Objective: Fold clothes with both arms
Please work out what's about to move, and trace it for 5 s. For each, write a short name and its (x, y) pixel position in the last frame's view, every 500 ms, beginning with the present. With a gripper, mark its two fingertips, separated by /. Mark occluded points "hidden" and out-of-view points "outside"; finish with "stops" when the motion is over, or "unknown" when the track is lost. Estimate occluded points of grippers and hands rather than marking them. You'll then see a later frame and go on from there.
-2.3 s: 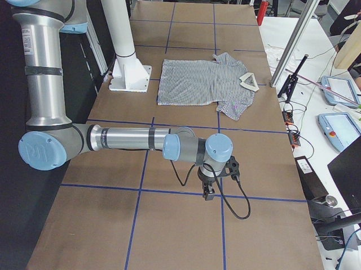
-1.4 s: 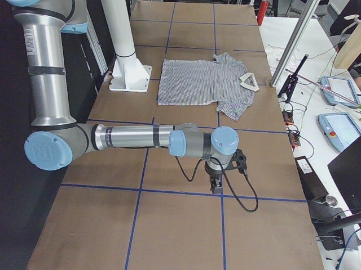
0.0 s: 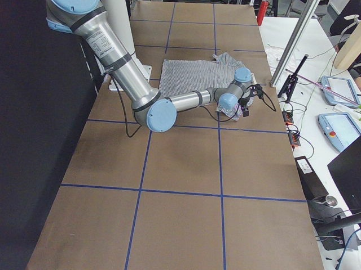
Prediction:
robot's left gripper: outside/(225, 1) outside/(225, 1) outside/(226, 1) outside/(226, 1) outside/(226, 1) outside/(226, 1) outside/(226, 1) outside/(227, 4) (231, 18)/(231, 22) (230, 38)/(233, 44) (225, 49)/(228, 54)
robot's right gripper: (241, 105)/(244, 116) (237, 110)/(241, 121) (234, 113)/(238, 123) (234, 114)/(237, 121) (237, 110)/(237, 110) (234, 90)/(235, 90) (234, 83)/(234, 83) (235, 79)/(238, 86) (234, 77)/(236, 87) (227, 77)/(229, 88) (227, 78)/(228, 89)

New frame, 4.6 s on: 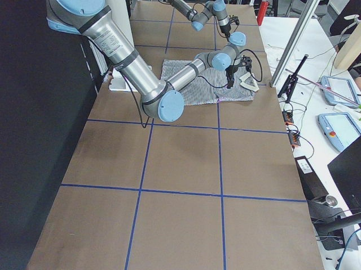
robot's left gripper: (229, 42)/(232, 47) (225, 50)/(227, 55) (224, 51)/(227, 57) (224, 52)/(227, 58) (226, 55)/(227, 57) (229, 55)/(229, 55) (231, 63)/(231, 63) (233, 69)/(234, 69) (231, 67)/(235, 70) (217, 53)/(219, 58) (207, 39)/(207, 43)
robot's right gripper: (227, 77)/(228, 88) (227, 78)/(228, 89) (227, 78)/(228, 89) (227, 79)/(228, 90) (227, 78)/(228, 90) (226, 80)/(227, 91) (226, 84)/(227, 95) (226, 84)/(227, 96) (226, 85)/(227, 96) (206, 87)/(206, 99) (179, 90)/(177, 101)

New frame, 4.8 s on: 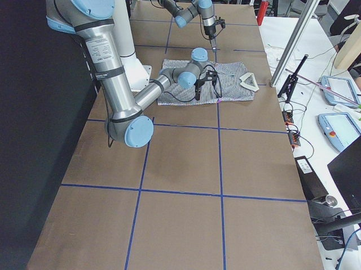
robot's left gripper: (210, 43)/(211, 48) (206, 38)/(206, 42) (206, 38)/(206, 42) (206, 38)/(206, 42) (206, 38)/(206, 42) (202, 39)/(203, 43) (176, 50)/(179, 55) (162, 56)/(166, 63) (164, 57)/(167, 63) (164, 58)/(167, 64) (165, 60)/(167, 64)
robot's right gripper: (191, 89)/(189, 100) (172, 93)/(170, 103) (167, 97)/(164, 107) (165, 99)/(162, 107) (163, 102)/(163, 102) (163, 97)/(163, 97) (165, 93)/(165, 93) stops

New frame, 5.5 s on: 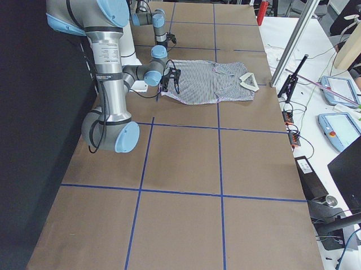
striped polo shirt: (206, 82) (202, 81) (198, 80) (200, 81) (204, 82) (209, 81) (211, 81) stops
robot's left gripper: (166, 62)/(166, 62) (166, 58)/(166, 59) (157, 49)/(157, 49) (158, 47)/(158, 47) (185, 45)/(185, 45) (207, 53)/(207, 53) (215, 54)/(215, 54) (221, 56)/(221, 56) (223, 56)/(223, 56) stops
robot's right gripper: (166, 91)/(166, 91) (164, 87)/(164, 87) (152, 78)/(152, 78) (163, 77)/(163, 77) (197, 81)/(197, 81) (221, 87)/(221, 88) (232, 93)/(232, 93) (234, 93)/(234, 94) (236, 94)/(236, 94) stops

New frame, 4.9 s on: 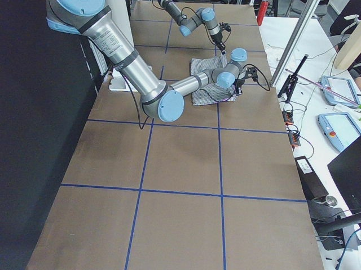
striped polo shirt: (213, 81) (214, 82) (214, 82) (214, 83) (214, 83) (214, 83) (214, 83) (210, 84) (198, 88) (186, 92) (174, 96)
robot's left gripper: (224, 55)/(224, 55) (224, 55)/(224, 55) (222, 52)/(226, 56) (222, 50)/(226, 55) (221, 49)/(226, 53) (221, 49)/(226, 53) (221, 49)/(226, 53) (221, 49)/(226, 53) (221, 48)/(225, 52) (218, 49)/(223, 53) (211, 51)/(216, 54)
robot's right gripper: (237, 95)/(237, 95) (237, 94)/(237, 94) (236, 89)/(238, 98) (216, 88)/(216, 99) (202, 91)/(200, 103) (198, 94)/(197, 105) (196, 97)/(195, 105) (195, 100)/(195, 100) (182, 100)/(182, 101) (152, 101)/(152, 101) (140, 96)/(140, 100)

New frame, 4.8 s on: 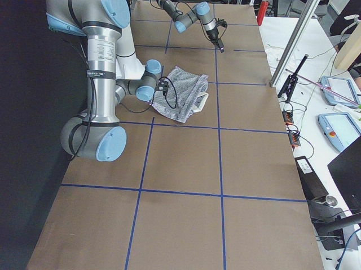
striped polo shirt: (179, 94) (170, 97) (170, 97) (170, 97) (170, 97) (173, 95) (181, 90) (191, 84) (198, 83) (205, 81) (205, 81)
robot's left gripper: (216, 51)/(221, 54) (201, 52)/(206, 56) (172, 64)/(178, 68) (169, 68)/(175, 73) (171, 71)/(173, 72) (176, 69)/(177, 69) (197, 61)/(197, 61) (217, 62)/(217, 63) (232, 67)/(232, 68) (235, 65)/(237, 67) (229, 56)/(233, 61)
robot's right gripper: (141, 99)/(141, 100) (151, 87)/(150, 96) (173, 73)/(171, 86) (179, 70)/(177, 83) (181, 69)/(179, 83) (182, 70)/(180, 83) (182, 69)/(180, 82) (184, 69)/(182, 83) (186, 71)/(184, 85) (186, 72)/(184, 86) (188, 78)/(186, 91)

